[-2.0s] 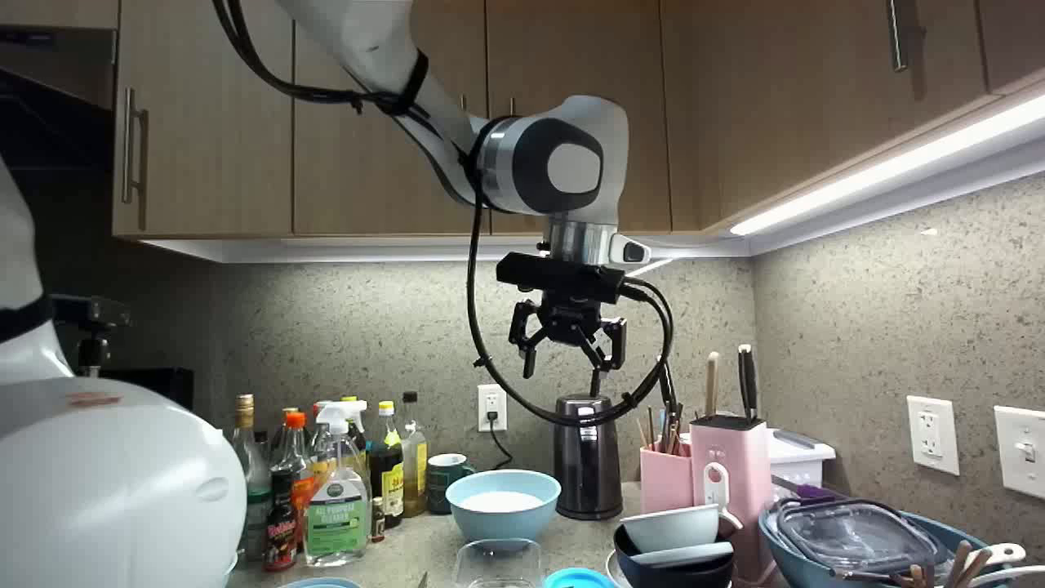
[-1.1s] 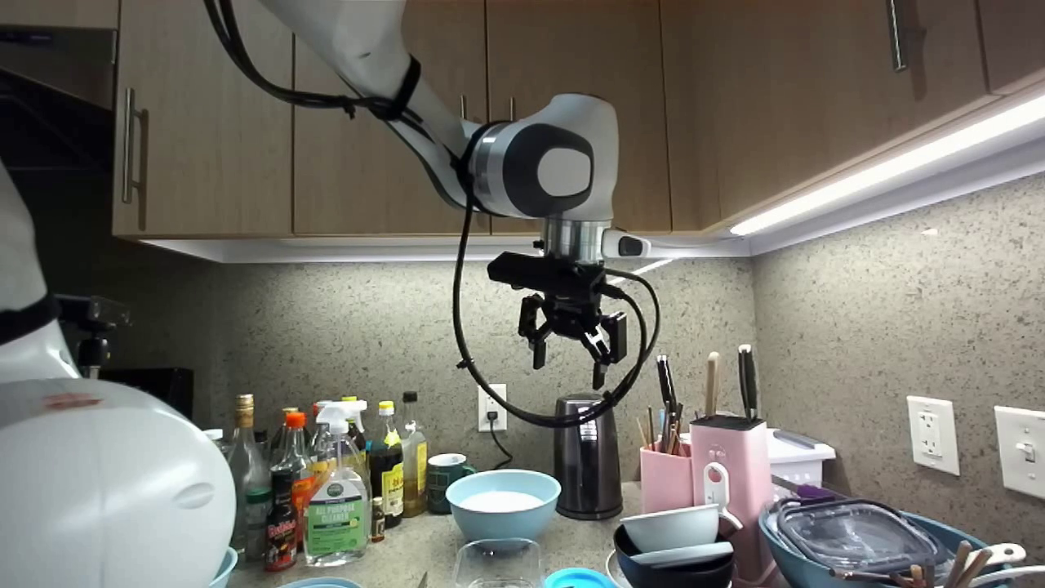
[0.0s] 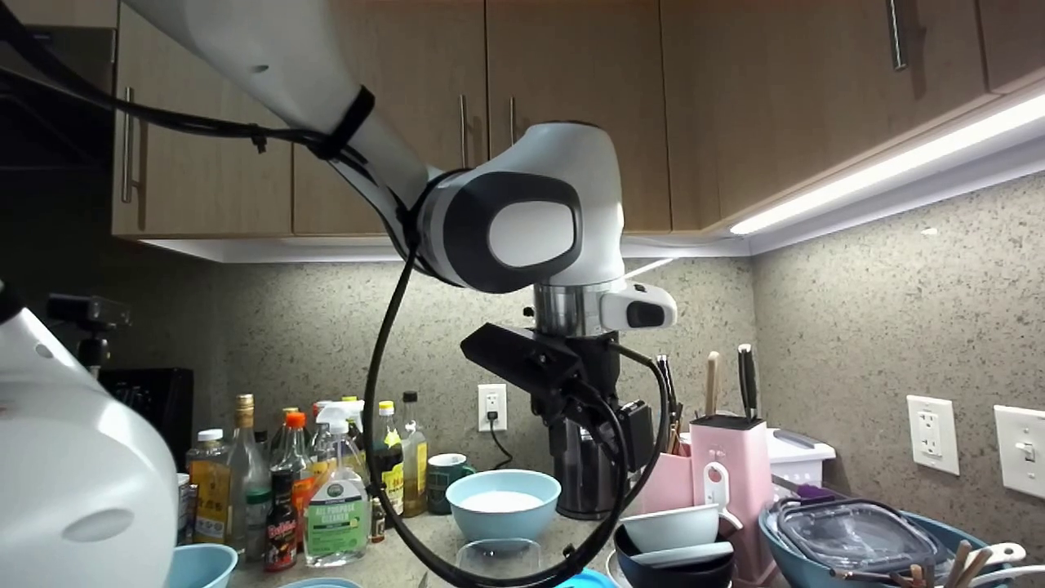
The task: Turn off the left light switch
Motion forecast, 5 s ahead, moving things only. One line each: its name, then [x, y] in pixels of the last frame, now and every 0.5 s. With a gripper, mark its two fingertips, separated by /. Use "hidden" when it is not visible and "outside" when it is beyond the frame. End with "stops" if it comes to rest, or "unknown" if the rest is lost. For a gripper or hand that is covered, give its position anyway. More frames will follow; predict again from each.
gripper: [618, 494]/[561, 456] [704, 420]/[655, 389] [761, 404]/[711, 376] [830, 403]/[787, 372] [878, 407]/[828, 377] [939, 497]/[869, 460] [961, 522]/[888, 479] [985, 500]/[896, 469] [1006, 474]/[913, 450] [1036, 456]/[936, 453] outside/[952, 463]

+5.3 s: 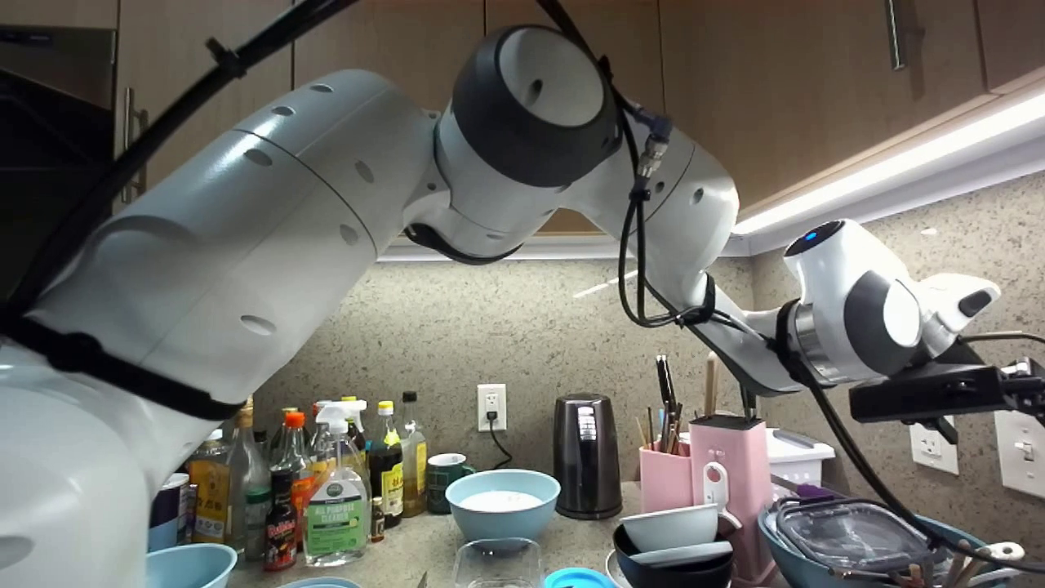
gripper: outside/[958, 440] [1035, 406]/[950, 419] [1012, 415]/[933, 425] [1006, 421]/[930, 430] [1006, 426]/[930, 435] [1025, 424]/[946, 434] [1012, 430]/[934, 442] [1016, 434]/[938, 447] outside/[994, 474] outside/[967, 462] [987, 429]/[917, 445]

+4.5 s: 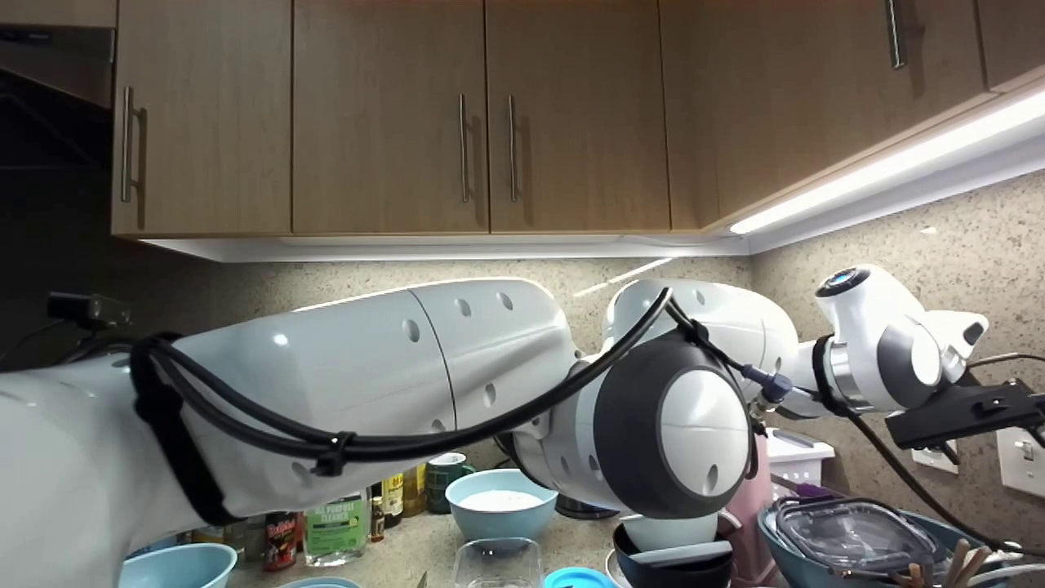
gripper: [1042, 444]/[961, 460] [988, 429]/[917, 446] [986, 428]/[920, 450] [994, 431]/[926, 454] [1035, 437]/[960, 461] [1015, 435]/[944, 458] [998, 442]/[929, 464] [1007, 446]/[936, 467] [1009, 448]/[938, 469] [1004, 435]/[934, 457] [1012, 433]/[942, 457]

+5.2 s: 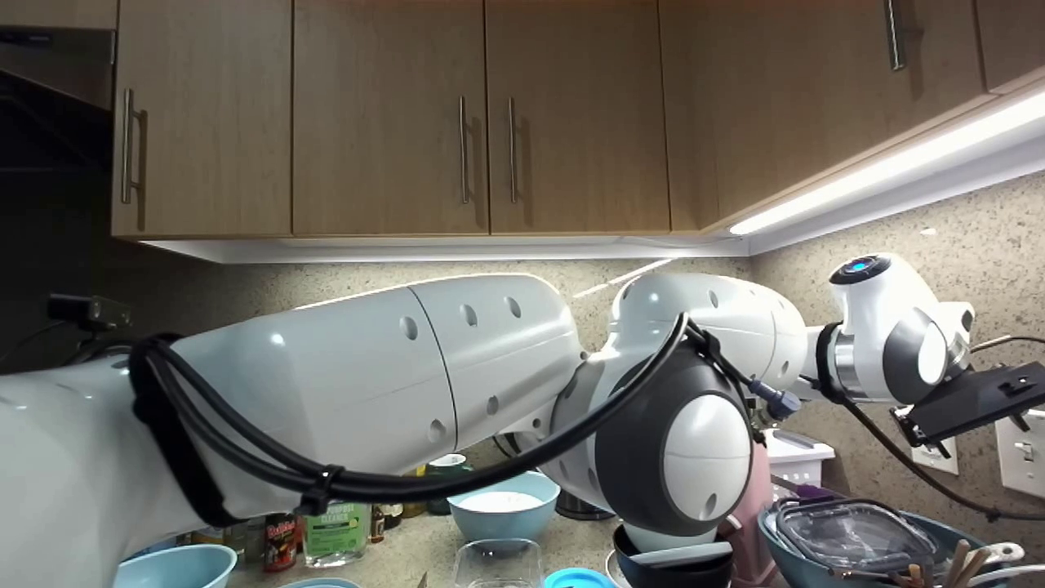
gripper: [1019, 427]/[949, 452] [1026, 448]/[952, 470] [1016, 439]/[944, 461] [1003, 421]/[933, 444] [996, 432]/[930, 457] [987, 434]/[924, 460] outside/[980, 463] outside/[988, 453] [1039, 442]/[966, 467] [1029, 486]/[951, 504] [1013, 436]/[937, 456]

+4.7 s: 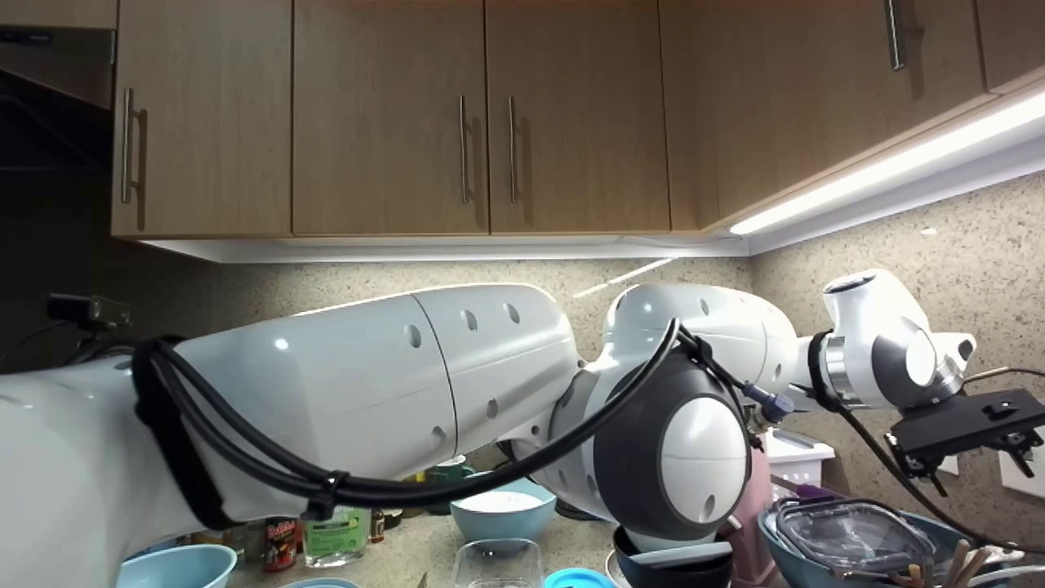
gripper: [1026, 474]/[948, 492] [1013, 426]/[939, 447] [1019, 429]/[946, 452] [1024, 431]/[952, 456] [1008, 439]/[938, 463] [1011, 420]/[948, 452] [1027, 425]/[973, 466] outside/[995, 493] [1029, 464]/[981, 508] [988, 405]/[946, 449] [991, 375]/[953, 422]

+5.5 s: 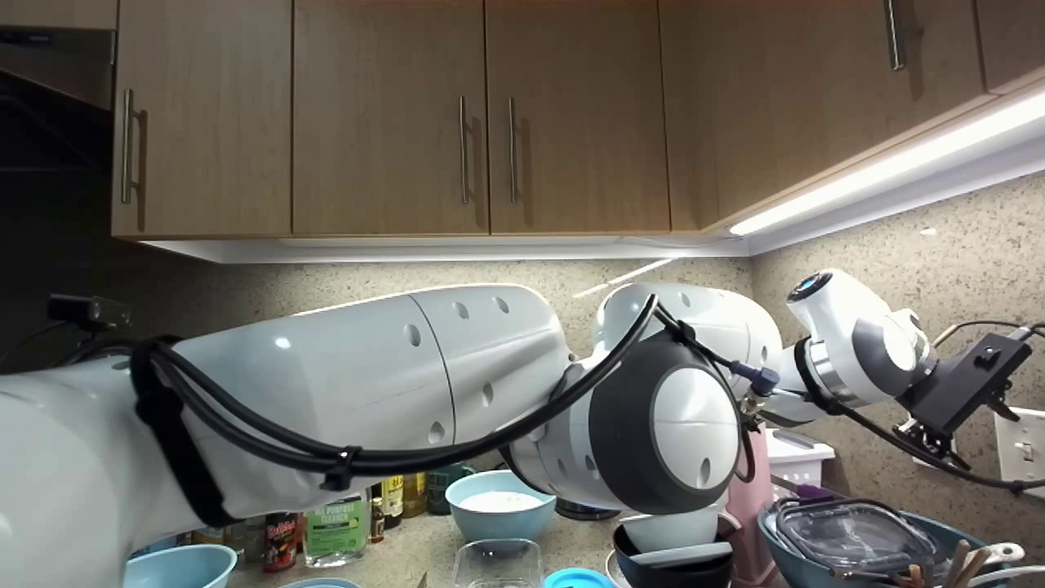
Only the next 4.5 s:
gripper: [1011, 419]/[967, 464] [1004, 428]/[958, 471] [1021, 424]/[975, 469] [1031, 431]/[983, 476] [1022, 434]/[972, 476] [1016, 443]/[967, 485] [1016, 453]/[965, 494] [1017, 451]/[966, 492] [1023, 418]/[973, 462] [1030, 431]/[979, 474]

